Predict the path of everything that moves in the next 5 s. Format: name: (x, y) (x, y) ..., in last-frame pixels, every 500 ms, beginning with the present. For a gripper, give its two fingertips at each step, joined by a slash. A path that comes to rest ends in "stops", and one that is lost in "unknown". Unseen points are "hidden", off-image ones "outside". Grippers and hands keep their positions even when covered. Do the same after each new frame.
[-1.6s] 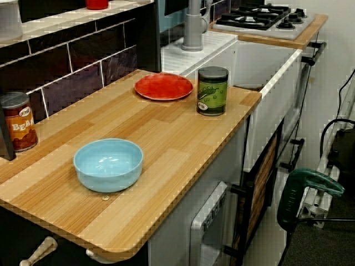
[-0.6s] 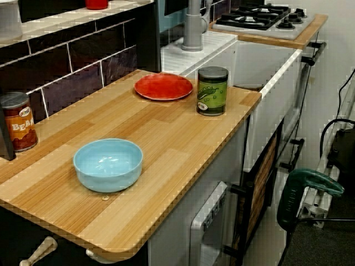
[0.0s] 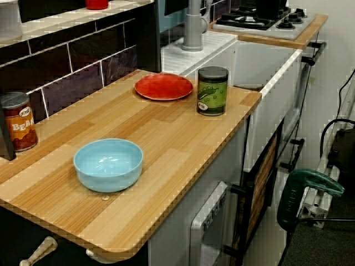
black robot gripper: (267, 18)/(279, 8) (268, 37)/(280, 23) (266, 47)/(278, 32) (260, 46)/(272, 31) (258, 45)/(271, 30) (256, 50)/(268, 36) (247, 72)/(258, 59) (244, 81)/(255, 68) (241, 90)/(252, 78) (237, 91)/(244, 85) (225, 92)/(230, 89)

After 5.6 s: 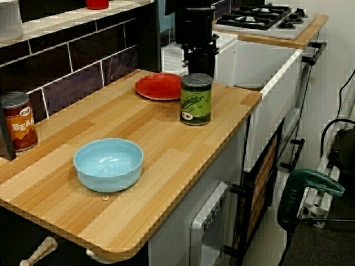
green can of peas: (196, 99) (189, 110) (185, 116) (185, 116) (185, 117) (185, 117) (185, 117) (185, 117) (185, 117) (165, 113) (145, 109)
black robot gripper: (198, 93)/(204, 90) (182, 97)/(187, 93) (170, 97)/(175, 94) (164, 94)/(170, 91) (158, 91)/(164, 88) (178, 90)/(184, 86) (198, 89)/(204, 85) (211, 102)/(217, 98) (219, 125)/(224, 121) (196, 120)/(202, 116) (174, 116)/(179, 112)

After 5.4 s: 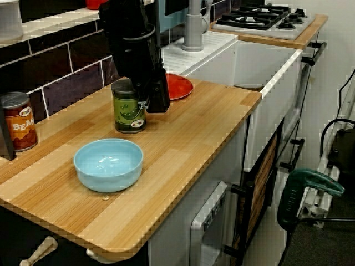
green can of peas: (129, 106) (129, 106) (128, 106) (134, 104) (143, 101) (152, 98) (159, 95) (166, 93) (169, 92) stops
black robot gripper: (156, 112)/(161, 108) (139, 116)/(145, 112) (122, 120)/(128, 116) (118, 121)/(125, 117) (125, 120)/(131, 116) (131, 119)/(136, 115) (139, 117)/(145, 112) (152, 116)/(158, 107) (160, 110)/(166, 97) (160, 98)/(168, 81) (161, 85)/(170, 65)

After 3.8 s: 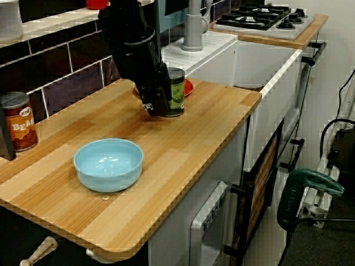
green can of peas: (169, 92) (169, 92) (169, 92) (169, 92) (170, 91) (171, 90) (173, 87) (175, 86) (173, 92) (172, 98) (172, 98)
black robot gripper: (159, 115)/(165, 104) (160, 103)/(167, 88) (161, 90)/(169, 71) (162, 77)/(171, 55) (166, 80)/(175, 58) (170, 85)/(180, 65) (173, 85)/(183, 65) (175, 85)/(185, 66) (174, 90)/(183, 69) (170, 95)/(180, 73) (158, 102)/(168, 77)

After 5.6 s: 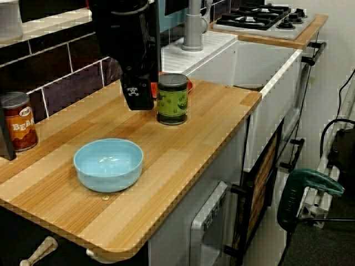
light blue bowl: (108, 165) (108, 165) (108, 165) (108, 165) (108, 165) (118, 138) (127, 112) (136, 85) (157, 57) (176, 51) (192, 62)
black robot gripper: (142, 109)/(153, 82) (126, 128)/(141, 101) (122, 143)/(139, 116) (120, 157)/(139, 131) (119, 171)/(139, 146) (128, 139)/(144, 121) (138, 108)/(149, 96) (147, 76)/(154, 70) (168, 49)/(173, 46) (186, 46)/(191, 43) (202, 58)/(207, 54)

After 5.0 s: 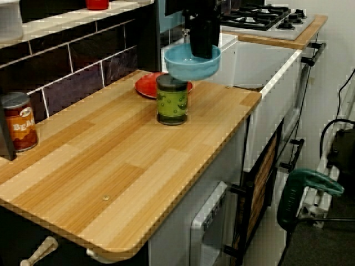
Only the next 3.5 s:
light blue bowl: (192, 62) (186, 64) (179, 66) (176, 67) stops
black robot gripper: (202, 58)/(207, 54) (195, 59)/(201, 56) (188, 61)/(194, 57) (181, 62)/(191, 56) (175, 62)/(190, 52) (172, 60)/(192, 46) (185, 49)/(205, 32) (196, 40)/(216, 21)

